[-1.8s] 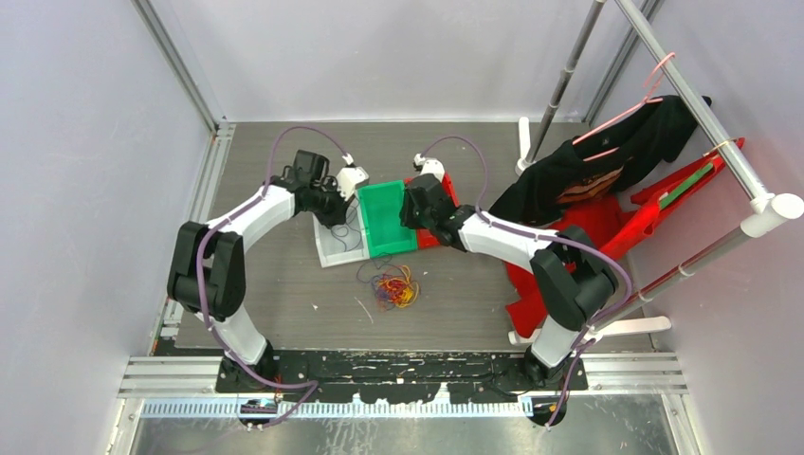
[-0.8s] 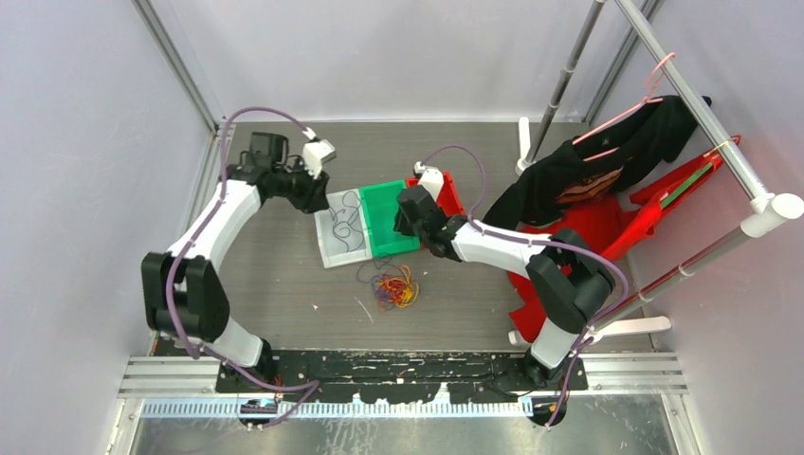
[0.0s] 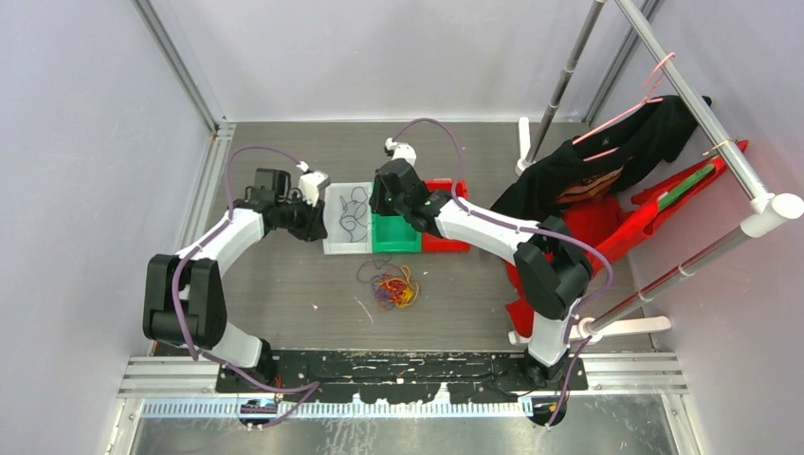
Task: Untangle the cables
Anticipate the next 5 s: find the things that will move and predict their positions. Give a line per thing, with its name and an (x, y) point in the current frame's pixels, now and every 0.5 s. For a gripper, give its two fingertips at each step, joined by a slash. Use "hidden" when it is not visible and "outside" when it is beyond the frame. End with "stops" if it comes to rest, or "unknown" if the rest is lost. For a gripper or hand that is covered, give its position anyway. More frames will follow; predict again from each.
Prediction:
tangled multicolored cable bundle: (392, 285) (392, 285) (392, 285) (391, 286) (384, 289) (367, 294) (354, 295) (344, 295) (344, 292) (348, 285) (332, 281)
yellow cable: (398, 289) (398, 289) (398, 289) (398, 290) (389, 293) (369, 294) (356, 291) (344, 291) (343, 286) (345, 275) (334, 259)
purple cable: (379, 277) (379, 277) (379, 277) (379, 277) (374, 280) (360, 293) (349, 304) (342, 308) (345, 307) (351, 302) (333, 298)
robot's left gripper: (321, 231)/(326, 234) (316, 221)/(328, 229) (305, 211)/(328, 227) (302, 217)/(322, 235) (304, 235)/(320, 254) (307, 242)/(321, 261) (325, 262)/(330, 277) (333, 270)/(333, 276) (325, 269)/(327, 272) (330, 260)/(337, 283) (328, 270)/(329, 275)
robot's right gripper: (371, 202)/(378, 202) (360, 199)/(367, 198) (351, 208)/(361, 206) (380, 231)/(400, 227) (395, 287)/(401, 285) (359, 274)/(359, 274) (347, 271)/(347, 271) (329, 267)/(329, 267) (346, 264)/(346, 264) (330, 247)/(331, 247) (339, 229)/(339, 229)

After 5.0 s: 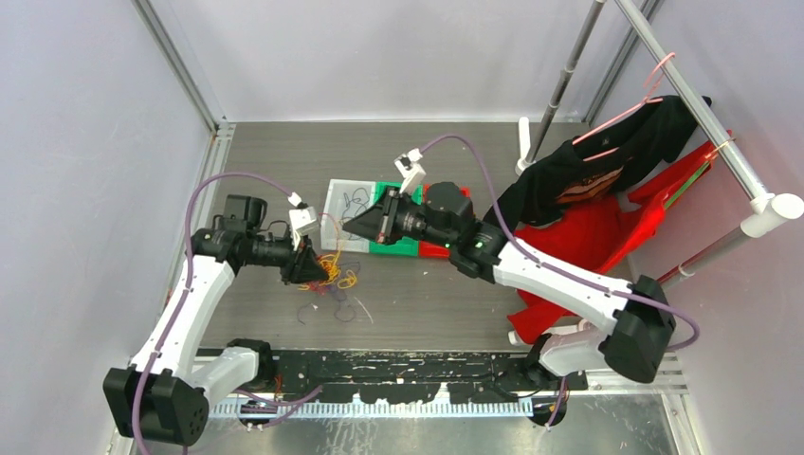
tangled multicolored cable bundle: (330, 280) (350, 278) (371, 281) (371, 286) (362, 288) (353, 290) (339, 292) (325, 293) (336, 299) (336, 266) (303, 285)
yellow cable: (333, 258) (361, 255) (376, 264) (370, 271) (360, 272) (350, 273) (335, 268) (319, 256) (320, 243) (300, 197) (291, 198)
purple cable: (332, 298) (345, 295) (370, 289) (375, 288) (366, 293) (358, 297) (345, 301) (330, 303) (329, 297) (329, 270) (306, 289)
robot's left gripper: (327, 270)/(329, 275) (318, 264)/(322, 275) (319, 251)/(327, 278) (330, 232)/(335, 245) (335, 237)/(337, 248) (335, 236)/(335, 237) (327, 219)/(328, 220) (321, 205)/(321, 206) (316, 198)/(317, 199) (285, 147)/(286, 148) (272, 140)/(274, 141)
robot's right gripper: (345, 225)/(345, 225) (383, 230)/(383, 230) (376, 233)/(376, 233) (342, 233)/(342, 233) (329, 252)/(329, 252) (324, 255)/(327, 255) (309, 261)/(317, 258) (307, 273)/(317, 270) (313, 280)/(325, 274) (354, 303)/(366, 297) (357, 295)/(380, 284)

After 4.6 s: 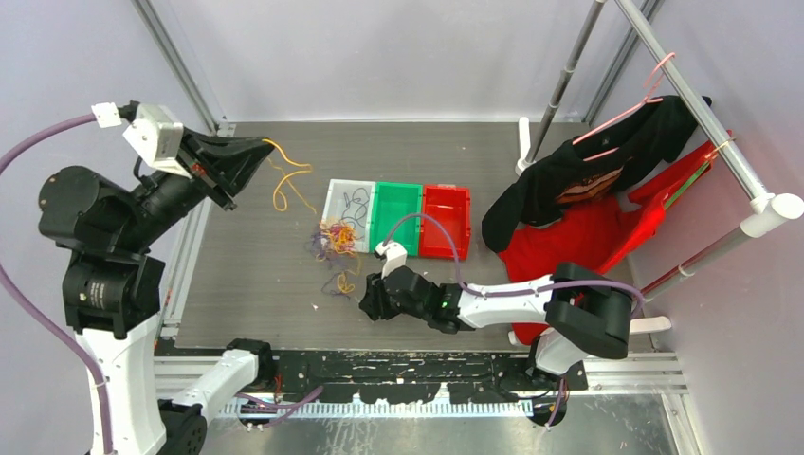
white, green and red bin tray: (396, 219) (396, 219) (396, 219) (396, 219) (396, 219) (396, 219) (396, 219) (396, 219) (392, 218) (369, 213) (367, 212)
tangled multicolored cable bundle: (335, 251) (291, 299) (343, 290) (336, 283) (340, 291) stops
yellow cable: (293, 185) (290, 203) (303, 207) (303, 208) (298, 189) (298, 175) (318, 185) (339, 178) (339, 171) (339, 179) (386, 200)
purple cable: (329, 256) (297, 301) (347, 302) (329, 284) (332, 291) stops
dark purple cable: (353, 214) (353, 214) (353, 214) (353, 214) (353, 214) (353, 214) (353, 214) (353, 214) (350, 211) (330, 202) (328, 201)
robot's left gripper: (272, 135)/(274, 136) (278, 149)/(280, 151) (289, 163)/(290, 164) (291, 163)/(292, 165) (271, 140)/(272, 141) (272, 124)/(274, 125) (309, 141)/(310, 142) (331, 148)/(332, 149) (330, 139)/(331, 140) (328, 139)/(329, 140) (380, 161)/(381, 161)
robot's right gripper: (361, 305)/(372, 299) (337, 275)/(364, 258) (307, 262)/(331, 241) (318, 239)/(331, 231) (341, 271)/(355, 263) (350, 273)/(371, 263) (381, 224)/(409, 221) (404, 219)/(431, 220) (407, 232)/(421, 232) (366, 225)/(393, 224) (422, 186)/(451, 193)

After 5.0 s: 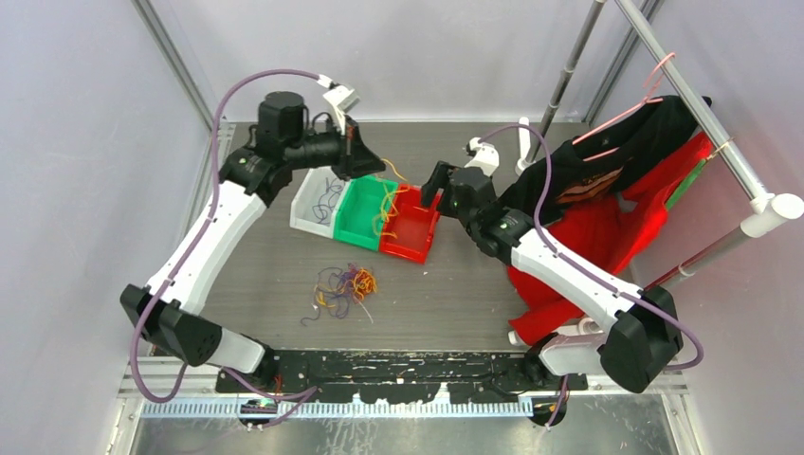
yellow cable: (391, 202) (408, 207) (408, 212) (408, 217) (408, 220) (412, 225) (412, 216) stops
robot's left gripper: (385, 164)/(385, 164) (410, 174)/(410, 175) (412, 177)/(412, 178) (409, 190)/(410, 191) (407, 192)/(410, 196) (402, 189)/(417, 213) (328, 164)/(351, 183) (290, 195)/(315, 208) (287, 203)/(311, 215) (287, 226)/(308, 241) (293, 249)/(309, 265)
robot's right gripper: (423, 189)/(452, 196) (438, 200)/(466, 207) (448, 205)/(478, 214) (453, 203)/(481, 212) (453, 202)/(479, 212) (444, 198)/(467, 207) (425, 203)/(448, 211) (434, 217)/(447, 220) (426, 196)/(448, 201) (352, 241)/(375, 236) (356, 273)/(363, 271)

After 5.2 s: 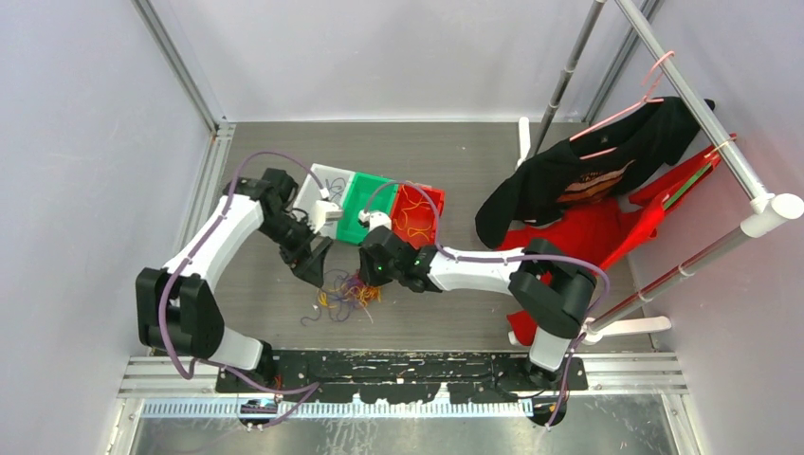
tangled multicolored cable bundle: (347, 294) (346, 297) (346, 298) (341, 295) (327, 285) (320, 284) (321, 289) (327, 288) (330, 297) (333, 305) (338, 305)
purple cable: (337, 294) (337, 297) (337, 298) (333, 293) (322, 282) (316, 276) (316, 279) (317, 281) (328, 279) (335, 263) (334, 248)
robot's left gripper: (311, 267)/(322, 284) (330, 266)/(338, 278) (336, 277)/(341, 285) (343, 280)/(343, 281) (325, 242)/(325, 243) (316, 242)/(317, 243) (318, 242)/(319, 242) (324, 243)/(325, 243) (331, 228)/(331, 229) (328, 205)/(328, 206) (314, 181)/(314, 182)
robot's right gripper: (361, 276)/(364, 275) (358, 278)/(359, 277) (363, 280)/(364, 279) (366, 282)/(367, 281) (369, 279)/(372, 278) (371, 273)/(388, 266) (322, 258)/(341, 243) (325, 241)/(345, 231) (317, 244)/(338, 235) (337, 266)/(356, 257) (357, 275)/(376, 266)

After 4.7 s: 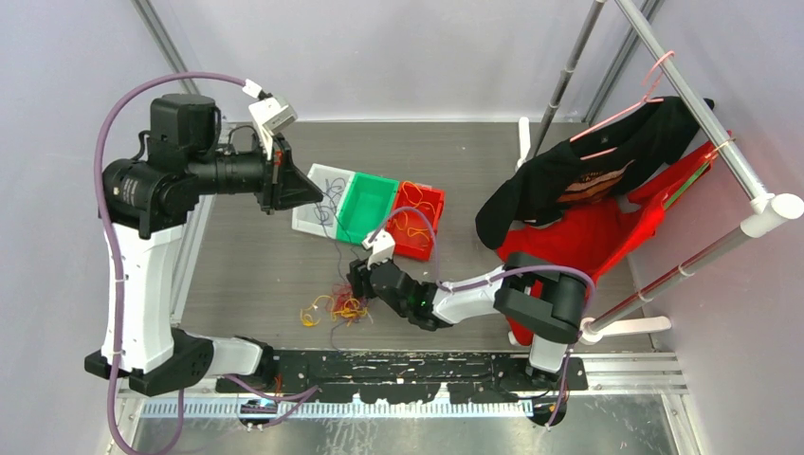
purple cable: (337, 253) (331, 244) (326, 236) (320, 228) (294, 195) (268, 162) (222, 138) (169, 117) (171, 87) (234, 101) (282, 103)
robot's left gripper: (323, 193)/(324, 194) (306, 172)/(307, 173) (298, 159)/(299, 161) (298, 157)/(299, 159) (282, 132)/(283, 133) (225, 68)/(227, 69) (132, 0)/(136, 1) outside outside outside (259, 31)/(261, 33)
robot's right gripper: (349, 275)/(368, 265) (362, 274)/(382, 265) (357, 258)/(380, 244) (312, 270)/(328, 250) (320, 272)/(330, 262) (339, 289)/(349, 281) (343, 293)/(356, 283) (348, 298)/(364, 286) (339, 282)/(362, 265) (309, 213)/(335, 196) (320, 210)/(343, 196)

